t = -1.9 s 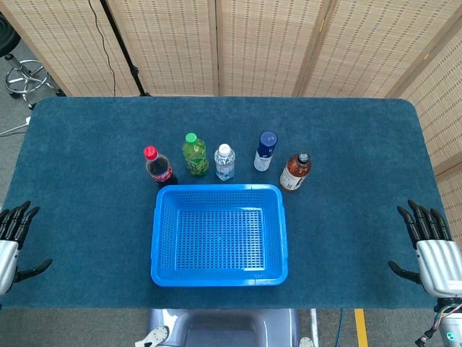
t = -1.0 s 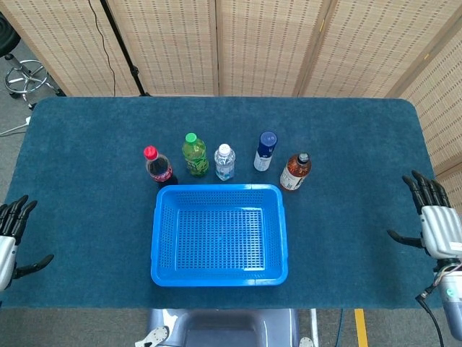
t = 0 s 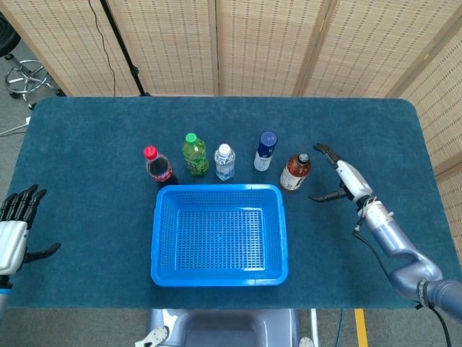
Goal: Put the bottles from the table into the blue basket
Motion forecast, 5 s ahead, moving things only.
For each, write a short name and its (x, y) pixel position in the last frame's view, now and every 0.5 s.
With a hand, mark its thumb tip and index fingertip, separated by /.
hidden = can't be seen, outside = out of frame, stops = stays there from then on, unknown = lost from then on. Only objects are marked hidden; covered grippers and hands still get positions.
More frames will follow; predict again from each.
brown tea bottle: (295, 172) (295, 172) (298, 169) (292, 175) (262, 214) (229, 253) (218, 254) stops
blue and white bottle: (265, 151) (265, 151) (265, 151) (265, 151) (265, 151) (265, 151) (265, 151) (265, 151) (265, 151) (265, 151) (276, 145)
left robot hand: (61, 244)/(46, 189) (57, 241)/(40, 187) (54, 240)/(36, 187) (53, 241)/(34, 187) (53, 241)/(33, 187) (52, 241)/(33, 187) (54, 240)/(35, 187) (51, 239)/(31, 187) (48, 232)/(25, 181) stops
right robot hand: (309, 197)/(313, 147) (290, 185)/(294, 146) (288, 173)/(293, 147) (283, 176)/(289, 157) (258, 206)/(257, 182) (247, 221)/(236, 182) (271, 198)/(266, 144) (305, 171)/(312, 121) (274, 166)/(284, 121) (259, 161)/(264, 129) (268, 152)/(275, 129)

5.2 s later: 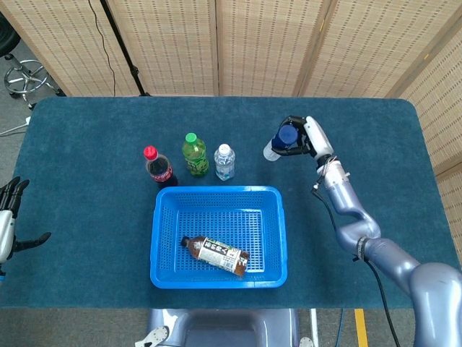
blue and white bottle: (281, 142) (279, 169) (256, 214) (237, 225) (233, 228) stops
cola bottle with red cap: (161, 169) (161, 169) (161, 169) (161, 169) (161, 169) (161, 169) (161, 169) (156, 166) (144, 168) (156, 190) (176, 210)
left robot hand: (51, 233)/(29, 180) (50, 234)/(28, 181) (45, 234)/(22, 181) (50, 230)/(27, 177) (82, 212)/(64, 159) (135, 198)/(127, 145) (161, 188)/(157, 142) (164, 174)/(164, 149) (153, 170)/(151, 153) (166, 198)/(173, 168) (183, 213)/(193, 169)
right robot hand: (272, 148)/(279, 129) (268, 179)/(274, 158) (248, 223)/(248, 199) (270, 219)/(267, 163) (322, 226)/(323, 171) (352, 247)/(355, 195) (355, 247)/(357, 194) (356, 244)/(359, 192) (354, 244)/(358, 192) (355, 243)/(360, 190) (358, 241)/(365, 188)

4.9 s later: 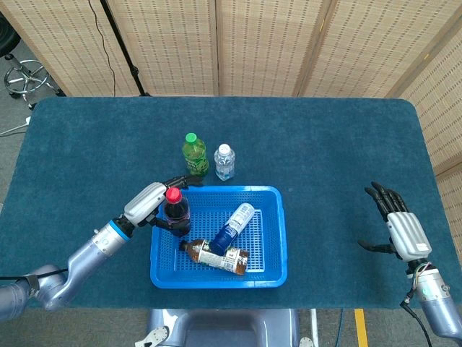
blue and white bottle: (232, 228) (232, 228) (230, 228) (230, 228) (230, 228) (230, 228) (230, 228) (230, 228) (231, 230) (234, 235) (237, 237)
cola bottle with red cap: (177, 213) (174, 200) (174, 206) (174, 206) (174, 206) (176, 206) (177, 206) (177, 206) (177, 207) (176, 209) (176, 213)
green bottle: (195, 155) (195, 155) (195, 155) (195, 155) (195, 155) (193, 147) (178, 120) (192, 148) (218, 195) (230, 217) (227, 217)
left robot hand: (188, 223)/(203, 183) (164, 172)/(152, 112) (152, 153)/(136, 102) (169, 162)/(162, 114) (182, 169)/(184, 126) (193, 156)/(195, 123) (177, 129)/(176, 104) (187, 161)/(192, 129) (208, 209)/(227, 169) (195, 224)/(218, 170) (143, 198)/(156, 141)
right robot hand: (358, 241)/(365, 189) (359, 239)/(367, 187) (357, 238)/(364, 187) (357, 238)/(364, 187) (356, 238)/(362, 188) (356, 240)/(361, 188) (354, 241)/(359, 190) (352, 242)/(355, 190) (354, 240)/(360, 189) (355, 229)/(362, 177) (349, 208)/(356, 155)

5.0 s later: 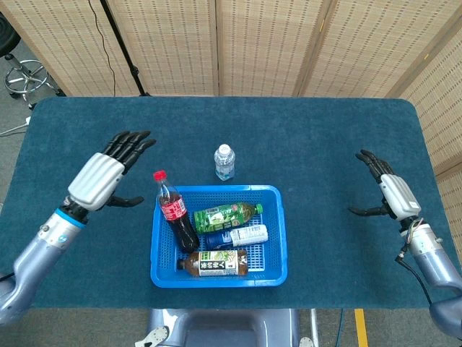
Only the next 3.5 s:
small clear water bottle: (224, 163) (224, 163) (224, 163) (224, 163) (224, 162) (225, 159) (233, 167) (249, 207)
left robot hand: (143, 198)/(156, 141) (77, 202)/(69, 144) (58, 212)/(36, 156) (57, 213)/(34, 158) (52, 212)/(28, 157) (53, 212)/(29, 157) (56, 216)/(33, 160) (58, 221)/(39, 166)
right robot hand: (349, 208)/(356, 155) (290, 187)/(288, 133) (256, 184)/(250, 135) (232, 178)/(231, 133) (226, 172)/(229, 136) (227, 167)/(232, 144) (237, 179)/(238, 149) (253, 219)/(253, 188)

